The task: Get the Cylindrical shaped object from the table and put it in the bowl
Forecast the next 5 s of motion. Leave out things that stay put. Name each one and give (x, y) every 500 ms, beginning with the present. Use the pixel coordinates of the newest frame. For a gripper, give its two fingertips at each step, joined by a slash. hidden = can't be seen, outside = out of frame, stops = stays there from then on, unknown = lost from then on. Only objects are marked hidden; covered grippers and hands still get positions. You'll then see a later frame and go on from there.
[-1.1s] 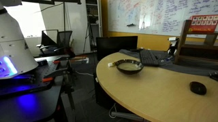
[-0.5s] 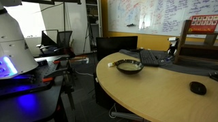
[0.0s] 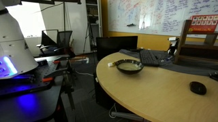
small cylindrical tube with white cap: (115, 64) (115, 64) (115, 64) (115, 64) (115, 64) (115, 64) (115, 64) (115, 64) (115, 64) (116, 60) (122, 54)
gripper: outside (109, 11)/(104, 12) (113, 27)/(107, 26) (116, 41)/(109, 40) (119, 51)/(112, 50) (119, 57)/(113, 55) (120, 61)/(114, 58) (120, 62)/(115, 60) (119, 63)/(117, 62) (119, 62)/(117, 61) (127, 51)/(125, 50)

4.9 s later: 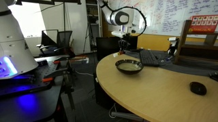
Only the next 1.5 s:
small cylindrical tube with white cap: (119, 54) (127, 55) (131, 61) (129, 68)
gripper: (124, 53)/(122, 52) (133, 54)/(130, 53) (137, 58)/(134, 57) (138, 52)/(130, 51)

